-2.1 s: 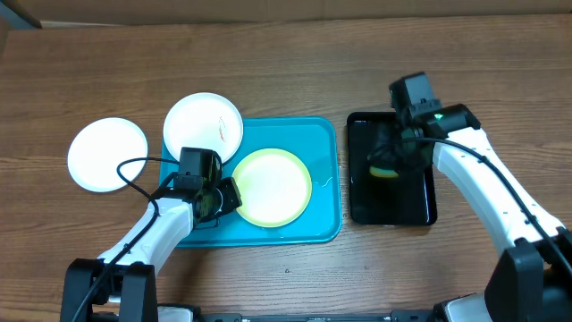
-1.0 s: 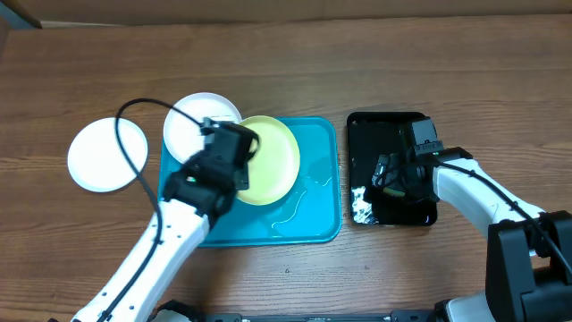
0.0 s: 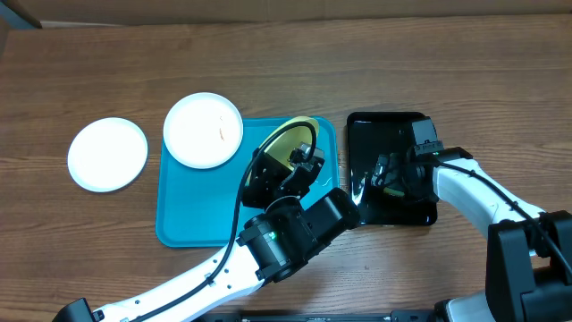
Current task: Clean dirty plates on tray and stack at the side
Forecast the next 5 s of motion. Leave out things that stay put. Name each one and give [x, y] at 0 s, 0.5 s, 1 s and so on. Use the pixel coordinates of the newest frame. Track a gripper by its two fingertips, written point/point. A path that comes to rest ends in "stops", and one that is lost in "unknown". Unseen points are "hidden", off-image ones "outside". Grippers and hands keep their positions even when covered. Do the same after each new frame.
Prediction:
yellow plate: [284, 155] [274, 150] [194, 145] [111, 145] [109, 149] [107, 152] stops
white plate: [203, 130] [203, 130] [203, 130] [203, 130] [203, 130] [203, 130] [203, 130] [203, 130] [203, 131] [220, 148] [244, 169]
robot's left gripper: [257, 151]/[257, 151] [249, 155]/[249, 155] [157, 161]/[157, 161] [77, 182]/[77, 182] [85, 182]/[86, 182] [96, 193]/[104, 163] [156, 148]/[168, 137] [167, 157]/[182, 148] [173, 163]/[183, 156] [192, 172]/[192, 171] [214, 194]/[224, 189]

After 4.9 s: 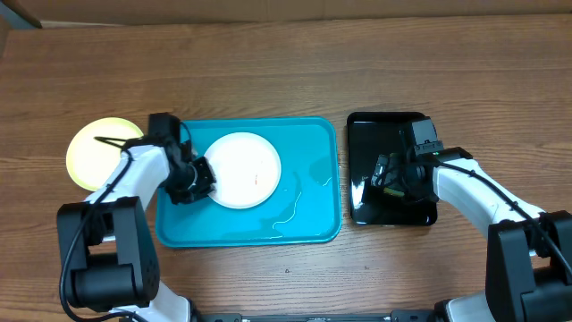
white plate: [242, 170] [251, 164] [251, 164] [251, 164] [251, 164] [255, 165] [265, 169] stops
robot's left gripper: [209, 193]/[214, 190] [210, 173]/[223, 166] [207, 159]/[220, 155] [207, 165]/[220, 163] [208, 161]/[219, 159] [215, 181]/[221, 180] [227, 188]/[235, 186] [223, 168]/[226, 167] [230, 176]/[231, 176] [232, 182]/[232, 182] [232, 182]/[232, 182]
robot's right gripper: [379, 177]/[418, 188] [379, 177]/[418, 188] [379, 177]/[418, 188] [379, 177]/[418, 188] [379, 177]/[418, 188] [379, 177]/[418, 188] [379, 177]/[418, 188] [372, 178]/[411, 189] [388, 195]/[398, 197] [381, 207]/[405, 208] [376, 181]/[411, 184]

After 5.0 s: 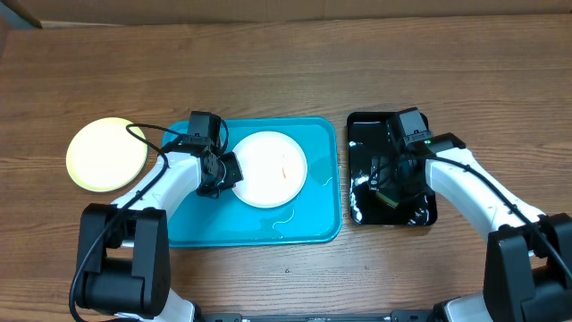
robot's right gripper: [376, 181]/[411, 184] [368, 175]/[396, 176] [370, 171]/[399, 170] [384, 170]/[388, 170] [371, 173]/[407, 172] [372, 181]/[398, 180] [365, 187]/[397, 186] [369, 189]/[393, 188] [365, 176]/[405, 175] [367, 185]/[401, 184] [381, 180]/[382, 180]

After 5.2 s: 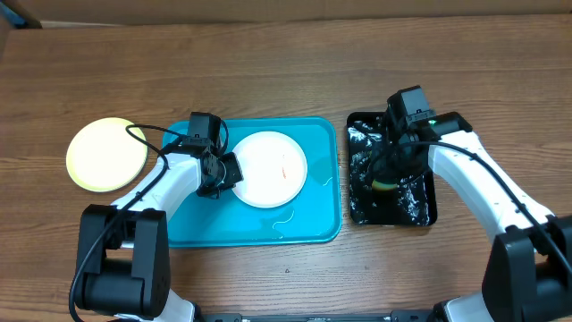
green and yellow sponge: [385, 177] [382, 176] [353, 164] [306, 163] [287, 167] [287, 167] [286, 167] [277, 169] [266, 173] [268, 170] [269, 168]
robot's right gripper: [383, 169]/[383, 169] [381, 169]/[381, 169] [364, 162]/[365, 162] [294, 163]/[294, 163] [282, 164]/[299, 158] [293, 166]/[293, 165] [290, 166]/[290, 166] [281, 168]/[281, 168] [265, 176]/[265, 176] [288, 165]/[288, 165] [283, 162]/[283, 162]

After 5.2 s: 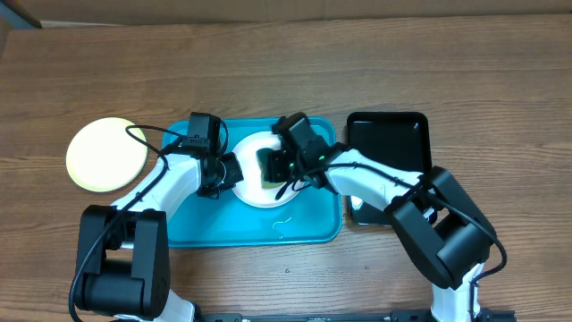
white plate: [268, 169] [268, 169] [268, 169] [268, 169] [268, 169] [259, 170] [255, 175] [269, 165] [281, 155] [290, 154] [288, 156]
green and yellow sponge: [270, 167] [262, 171] [257, 177] [274, 171] [331, 150] [381, 157] [402, 177] stops
robot's left gripper: [232, 181]/[232, 181] [232, 181]/[232, 181] [232, 181]/[232, 181] [232, 181]/[232, 181] [232, 181]/[232, 181] [224, 185]/[224, 185] [217, 177]/[218, 177] [238, 172]/[238, 172] [251, 147]/[251, 147] [267, 148]/[267, 148] [281, 150]/[281, 150]
robot's right gripper: [269, 168]/[269, 168] [257, 166]/[258, 166] [259, 180]/[259, 180] [277, 175]/[277, 175] [332, 133]/[332, 133] [401, 159]/[402, 159] [403, 168]/[411, 170] [387, 164]/[427, 174] stops

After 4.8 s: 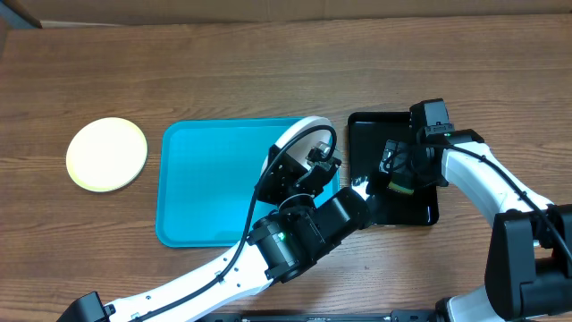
white plate: [296, 156] [277, 157] [165, 139] [128, 140] [114, 144] [108, 150] [106, 154] stops
robot's left gripper: [275, 148]/[275, 148] [240, 148]/[241, 148] [125, 160]/[125, 160] [97, 176]/[97, 176] [88, 176]/[88, 176] [79, 181]/[80, 180] [93, 176]/[108, 141] [203, 145]/[226, 124] [223, 149]/[254, 135] stops
robot's right gripper: [387, 164]/[427, 174] [387, 164]/[427, 174] [387, 164]/[427, 174] [387, 164]/[427, 174] [387, 164]/[427, 174] [387, 164]/[427, 174] [387, 164]/[427, 174] [387, 164]/[427, 174] [387, 164]/[427, 174] [388, 164]/[428, 173] [437, 131]/[487, 141]

